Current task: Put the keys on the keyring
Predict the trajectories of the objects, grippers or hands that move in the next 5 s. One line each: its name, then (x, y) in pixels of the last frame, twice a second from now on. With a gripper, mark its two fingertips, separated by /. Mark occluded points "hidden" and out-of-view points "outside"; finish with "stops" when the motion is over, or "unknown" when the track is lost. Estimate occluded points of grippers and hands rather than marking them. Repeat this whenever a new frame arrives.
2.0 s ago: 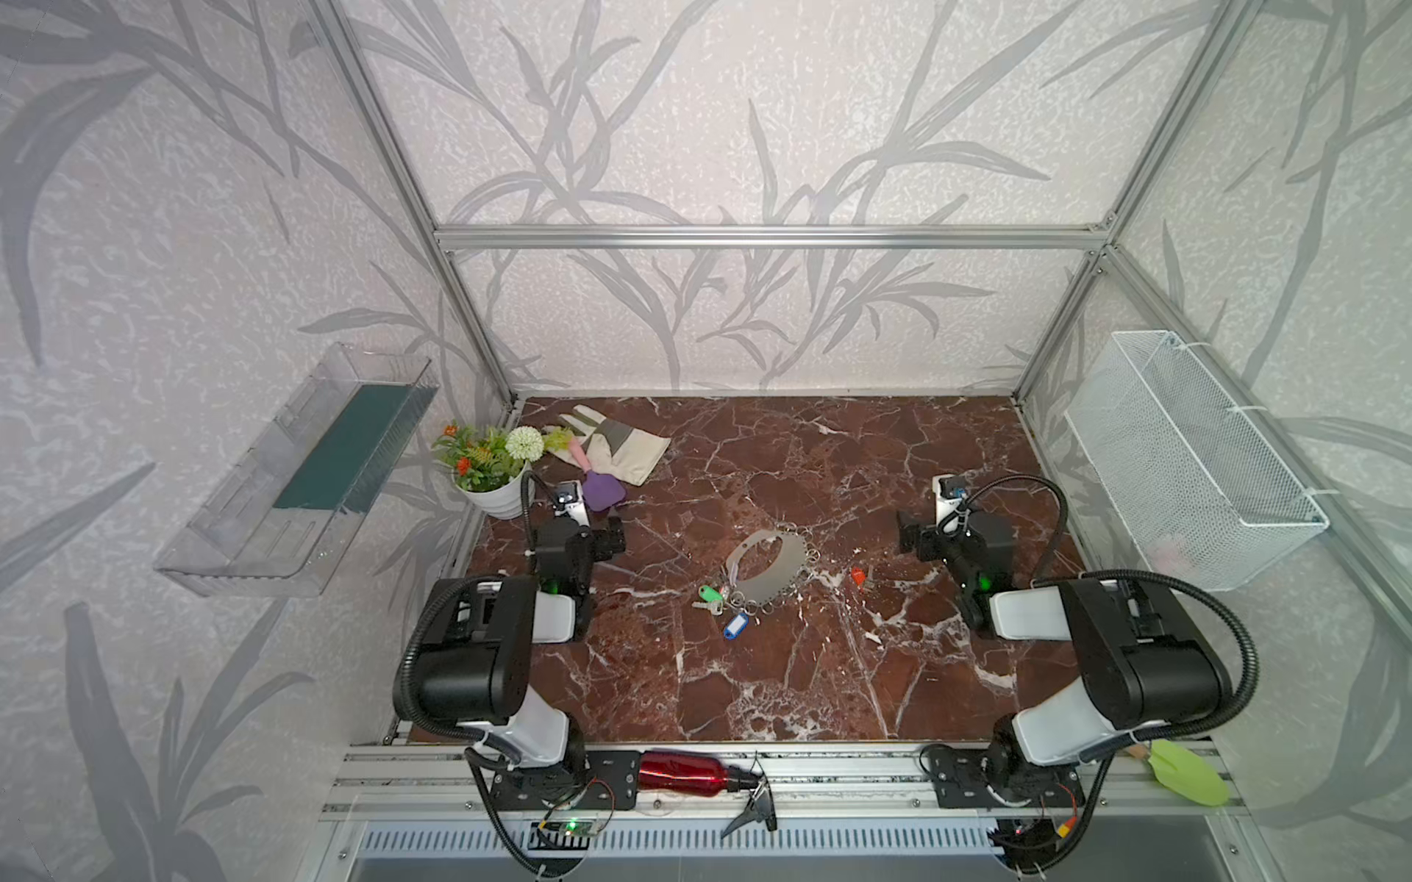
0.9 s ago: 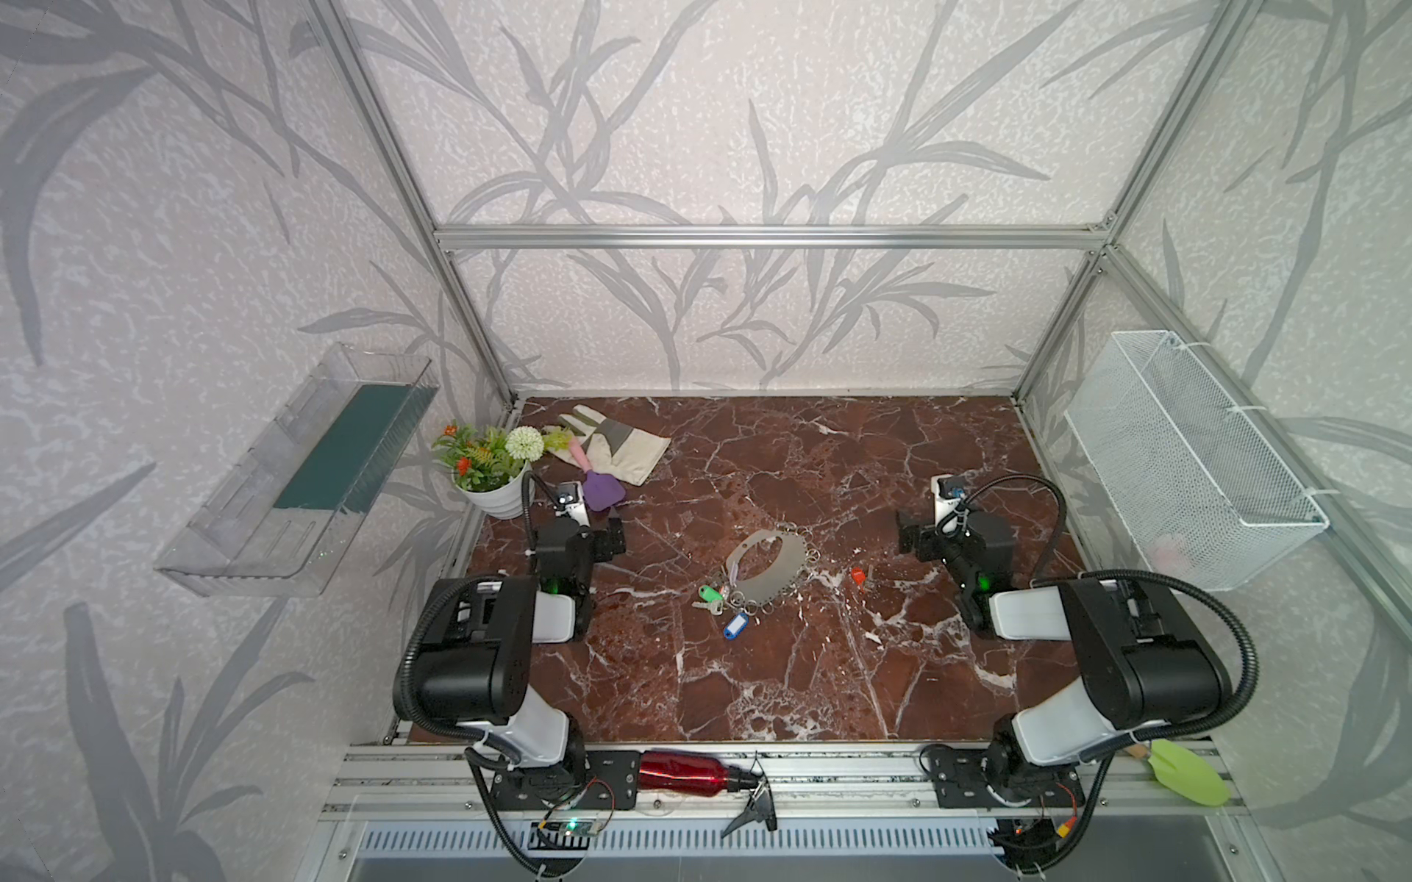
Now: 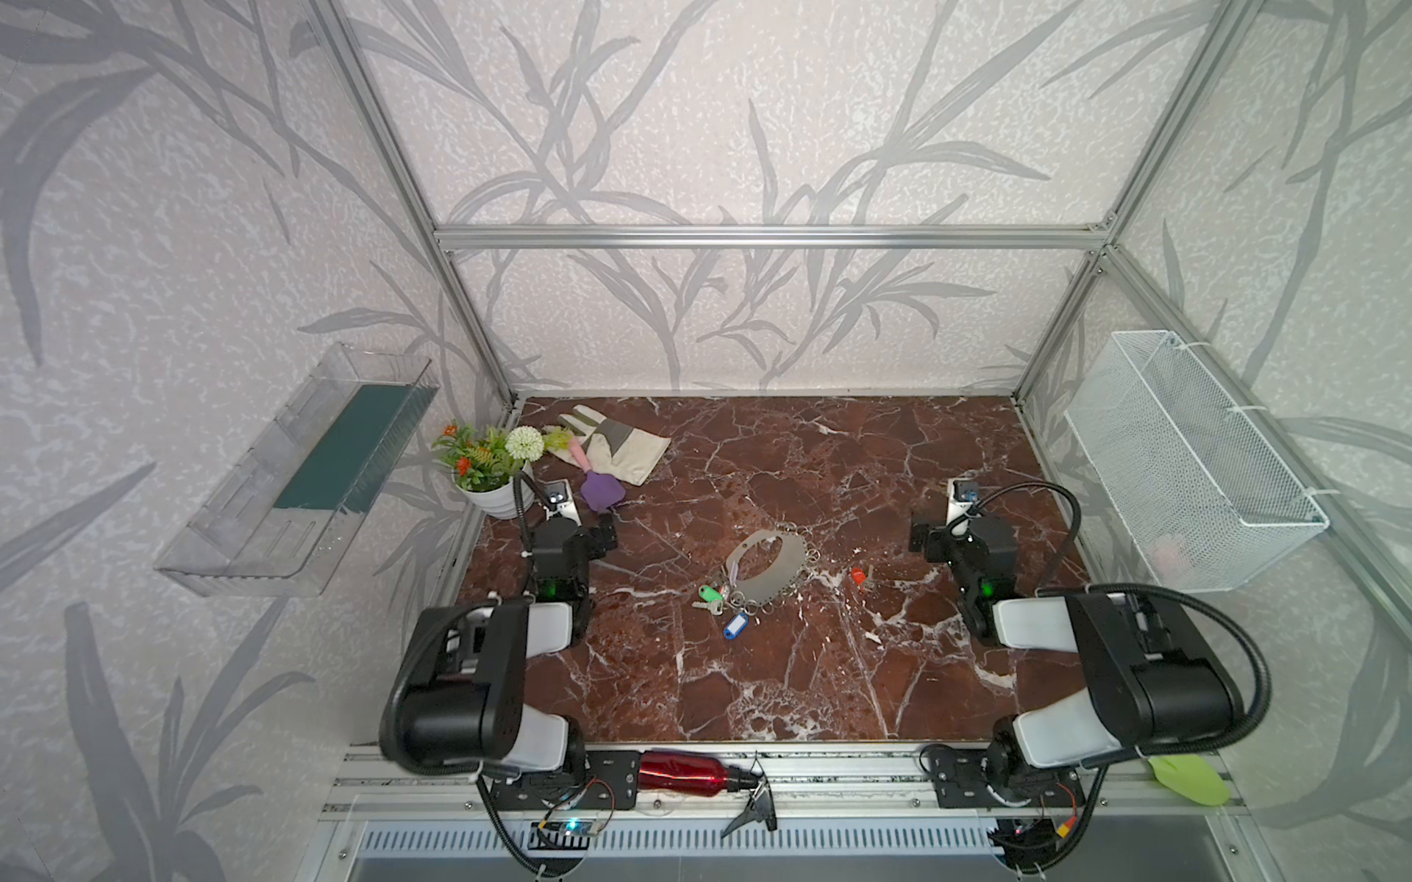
left gripper: (609, 516)/(609, 527) (667, 545)/(669, 558) (725, 575)/(729, 590) (761, 589)/(765, 604) (731, 548)/(733, 563) (662, 553)/(662, 568) stops
right gripper: (913, 514)/(913, 527) (878, 525)/(882, 545) (844, 537)/(851, 563) (831, 549)/(841, 579) (805, 601)/(816, 632) (737, 610)/(760, 648) (724, 603)/(750, 640) (714, 600)/(735, 623) (713, 600)/(725, 614) (713, 599)/(719, 608) (716, 591)/(721, 598)

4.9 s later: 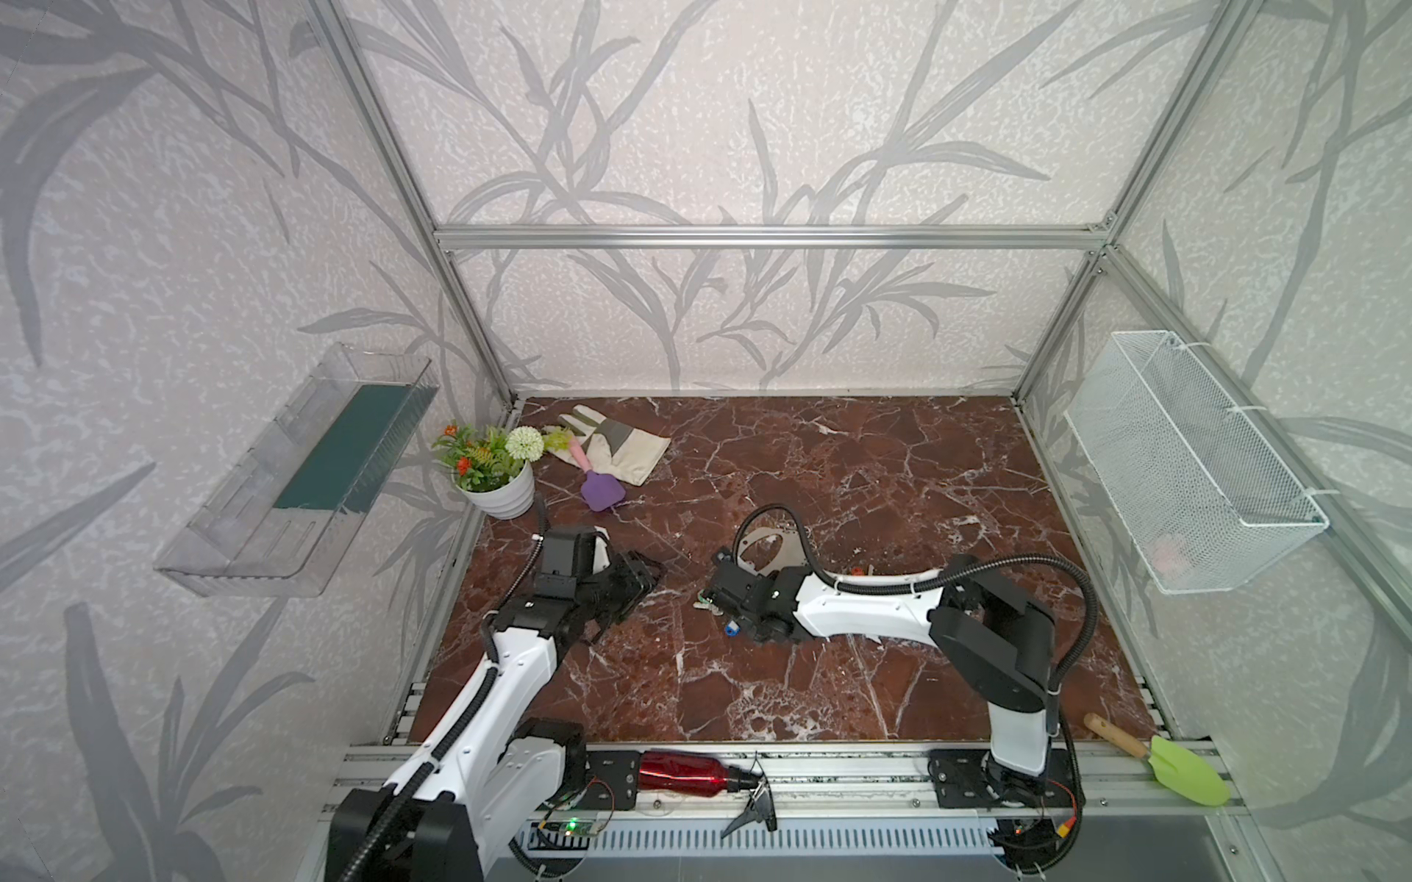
metal keyring plate with small rings: (768, 564) (763, 549) (772, 514) (786, 520) (793, 525) (794, 530) (794, 536) (794, 538) (794, 541) (792, 546) (787, 558)
key with blue tag: (735, 624) hidden (735, 531) (755, 538) hidden hidden hidden hidden hidden hidden hidden
key with green tag: (708, 598) (721, 573) (706, 553) hidden hidden hidden hidden hidden hidden hidden hidden
left gripper: (662, 562)/(660, 578) (646, 540)/(646, 558) (693, 527)/(691, 549) (745, 532)/(750, 546) (769, 532)/(780, 543) (775, 529)/(788, 540) (778, 529)/(791, 540) (779, 530)/(791, 540) (781, 531)/(787, 538) (779, 532)/(783, 537) (771, 535)/(776, 540)
right gripper: (713, 598)/(717, 604) (739, 551)/(744, 558) (746, 498)/(750, 505) (769, 498)/(774, 505) (778, 502)/(782, 509) (777, 509)/(781, 515) (777, 515)/(781, 522) (776, 518)/(781, 525) (774, 518)/(782, 526) (777, 510)/(786, 528) (786, 493)/(789, 516)

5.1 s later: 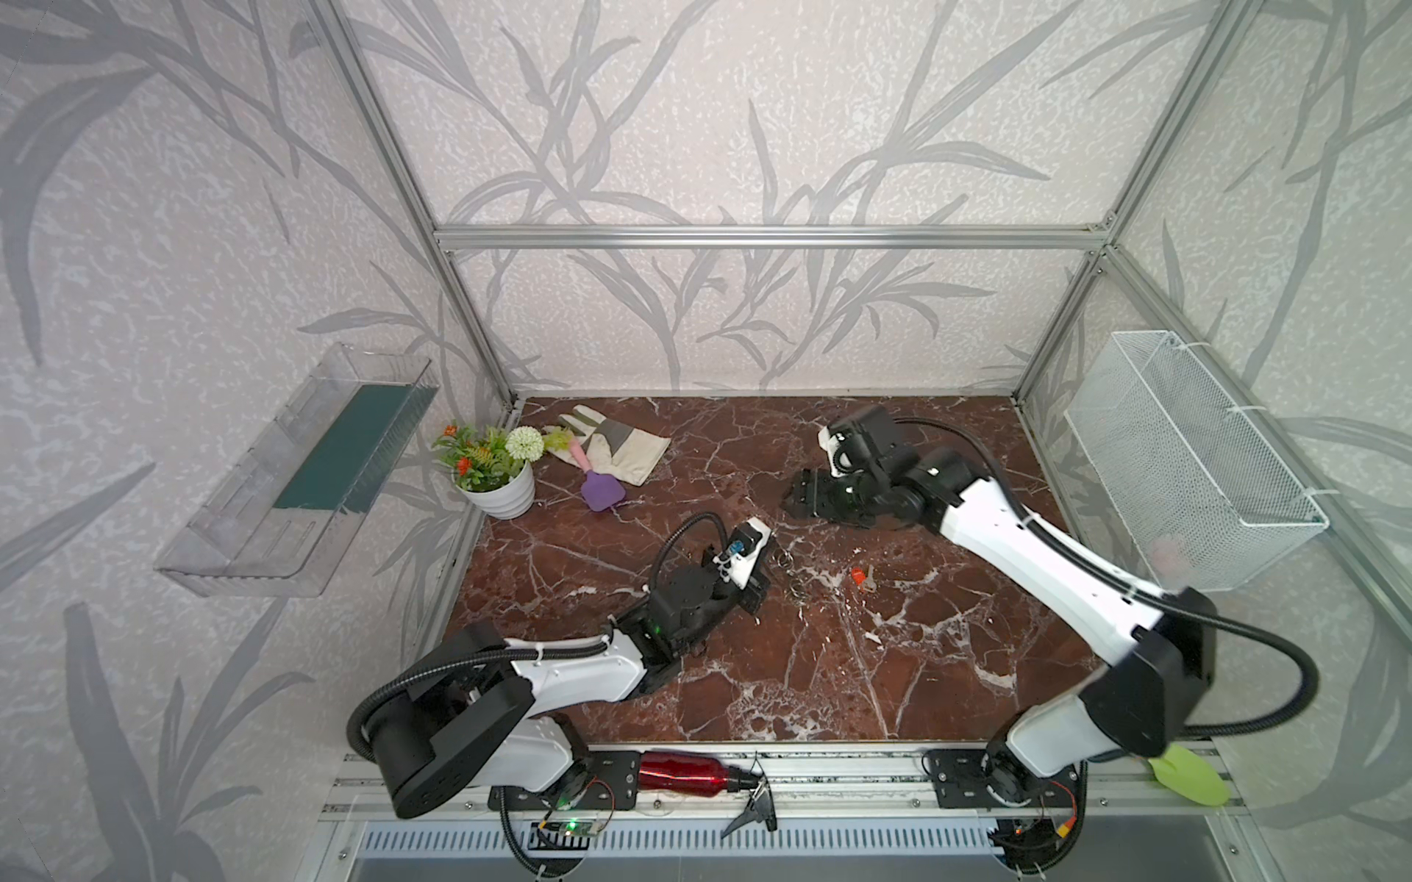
key with blue tag: hidden hidden hidden hidden (772, 531) hidden hidden hidden hidden hidden (801, 525)
left gripper: (770, 536)/(774, 540) (774, 519)/(779, 524) (775, 498)/(780, 503) (780, 498)/(783, 503) (789, 502)/(791, 507) (802, 512)/(804, 516) (807, 514)/(809, 519) (806, 512)/(808, 516) stops
right gripper: (788, 490)/(790, 514) (814, 498)/(834, 534) (812, 499)/(834, 539) (812, 504)/(837, 542) (813, 504)/(835, 537) (817, 497)/(828, 519) (816, 494)/(823, 512) (813, 495)/(820, 512) (810, 496)/(816, 512) (823, 490)/(828, 506) (836, 483)/(841, 501)

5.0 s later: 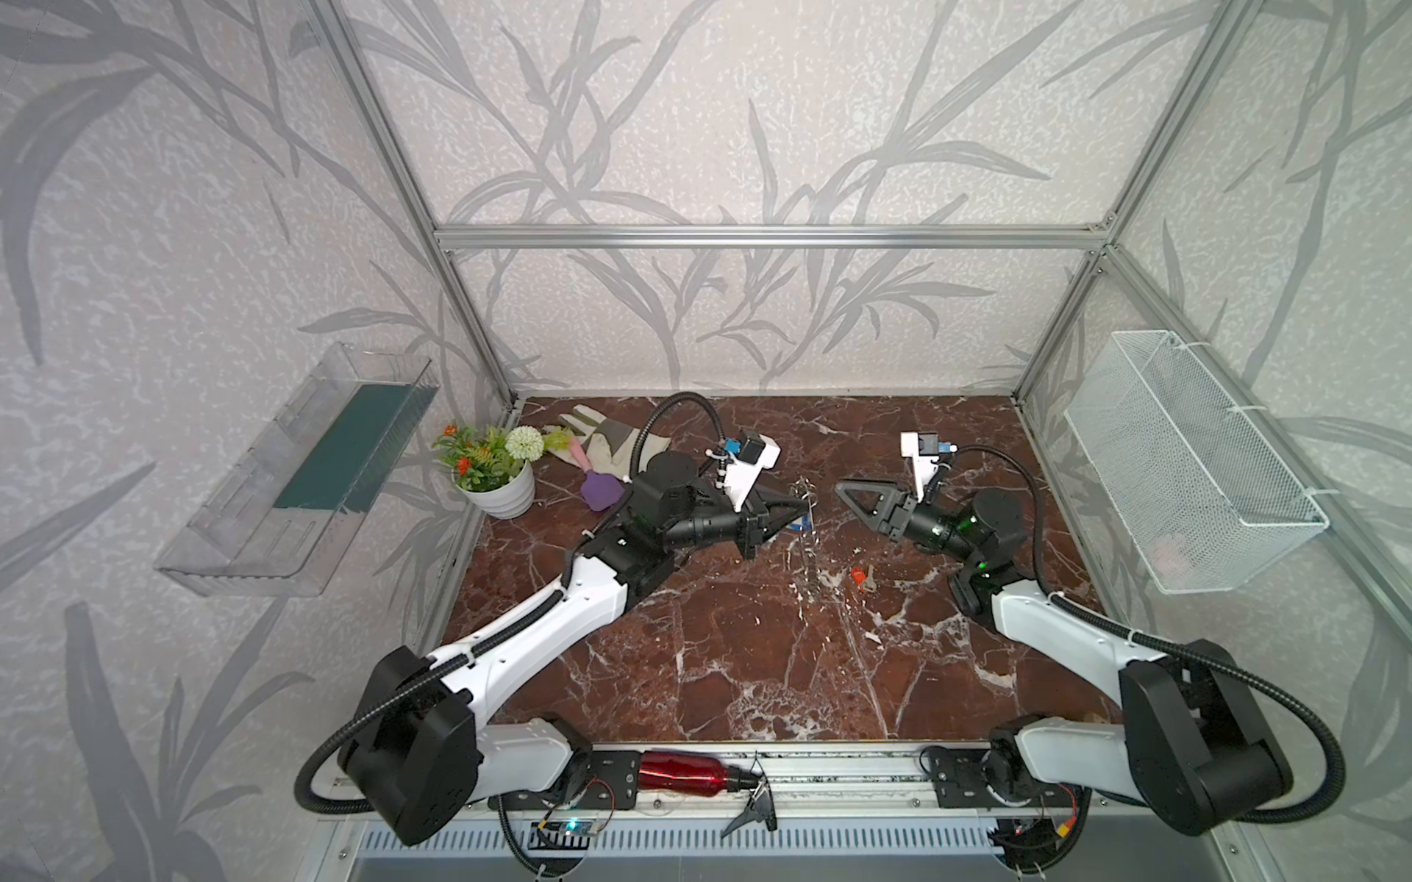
metal keyring plate with small rings: (803, 545) (794, 564) (794, 556) (810, 545) (823, 536) (822, 540) (820, 543) (818, 548) (814, 551) (794, 545) (785, 573)
left gripper: (810, 503)/(810, 507) (799, 529)/(799, 534) (801, 509)/(801, 514) (812, 507)/(813, 511) (820, 504)/(822, 509) (817, 501)/(819, 505) (813, 499)/(816, 504) (810, 502)/(812, 508) (794, 505)/(792, 518) (757, 505)/(774, 527) (777, 529)/(785, 551)
right gripper: (836, 483)/(841, 501) (836, 483)/(841, 501) (830, 487)/(834, 501) (823, 482)/(828, 498) (818, 479)/(822, 497) (816, 481)/(820, 499) (813, 484)/(817, 501) (809, 492)/(812, 505) (805, 501)/(808, 507) (805, 503)/(805, 509) (799, 529)/(799, 536)

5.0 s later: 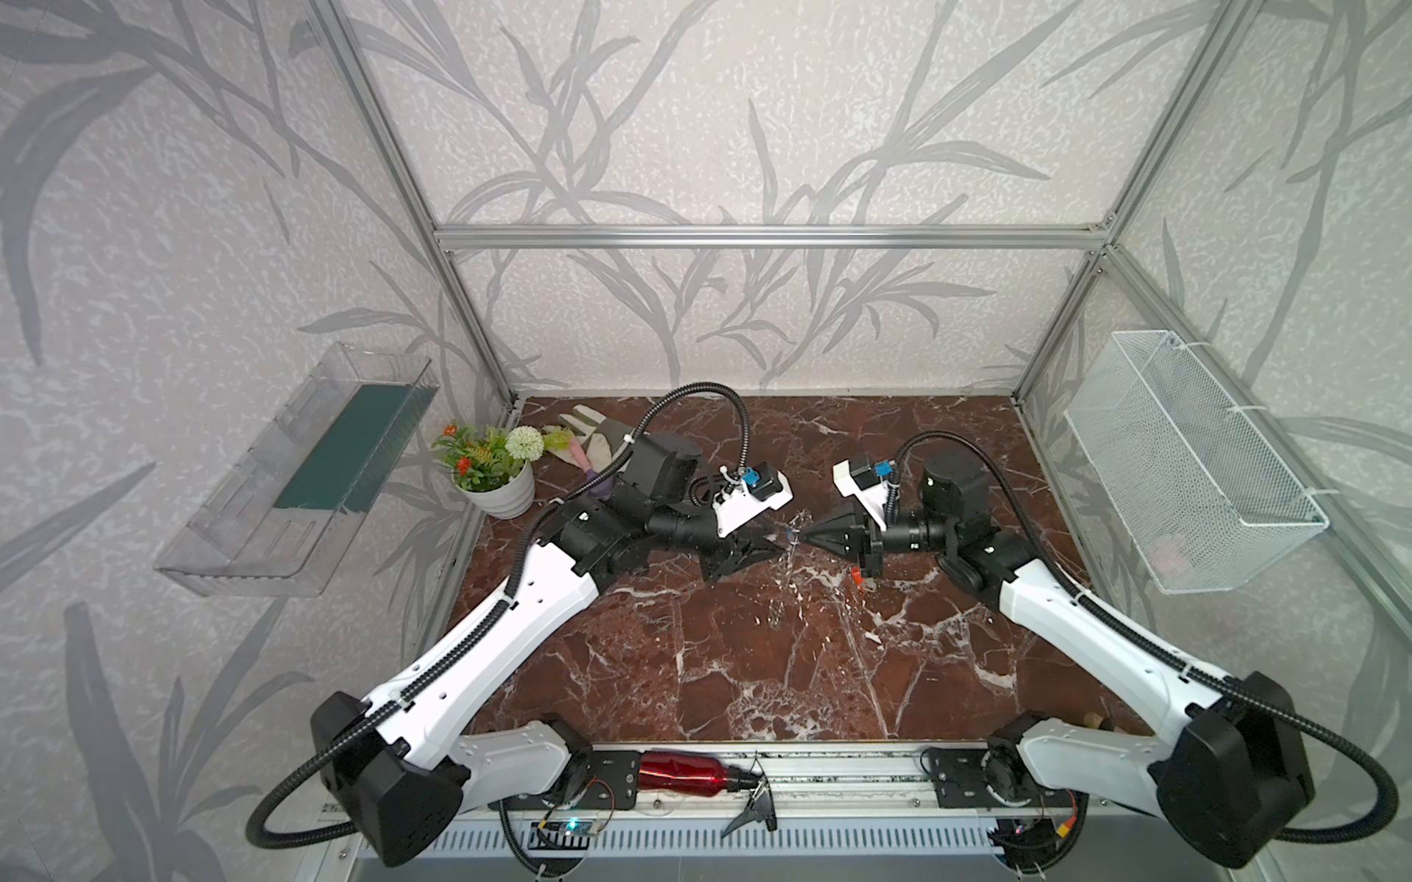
metal keyring plate with small rings: (785, 573) (771, 585) (777, 578) (785, 582) (797, 582) (800, 580) (804, 570) (798, 556) (791, 550) (803, 544) (801, 543)
left gripper: (777, 529)/(785, 551) (784, 538)/(790, 550) (791, 539)/(792, 546) (792, 540)/(792, 545) (792, 538)/(792, 545) (796, 538)/(796, 544) (796, 532)/(797, 538) (790, 517)/(793, 521) (792, 509)/(794, 513) stops
right gripper: (799, 529)/(799, 536) (794, 534)/(794, 540) (793, 534)/(793, 541) (794, 536)/(794, 542) (794, 536)/(794, 542) (795, 527)/(797, 542) (810, 504)/(811, 528) (827, 483)/(824, 506) (822, 485)/(819, 503) (815, 484)/(814, 501) (805, 490)/(810, 506)

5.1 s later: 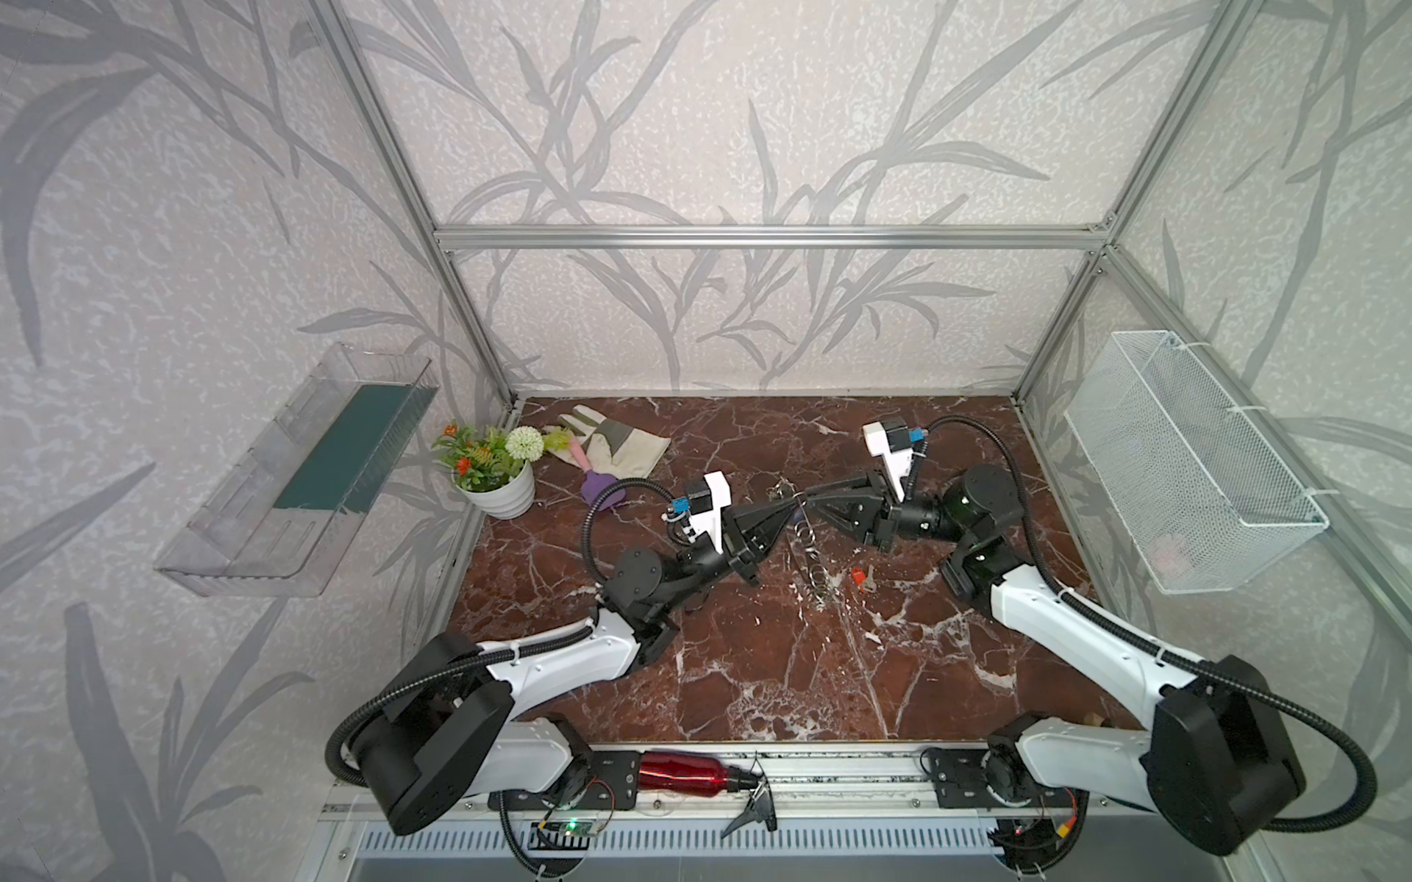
metal keyring plate with small rings: (801, 542) (792, 542) (795, 546) (796, 549) (792, 550) (788, 566) stops
left gripper: (799, 501)/(801, 505) (799, 498)/(801, 503) (796, 502)/(796, 509) (785, 505)/(788, 517) (752, 506)/(776, 532) (764, 518)/(784, 541) (779, 518)/(790, 536) (788, 525)/(794, 538) (790, 526)/(794, 535) (785, 518)/(790, 529) (777, 520)/(785, 538)
right gripper: (803, 492)/(810, 507) (799, 494)/(803, 507) (796, 499)/(799, 508) (794, 503)/(796, 510) (794, 507)/(794, 514) (794, 517)/(794, 523) stops

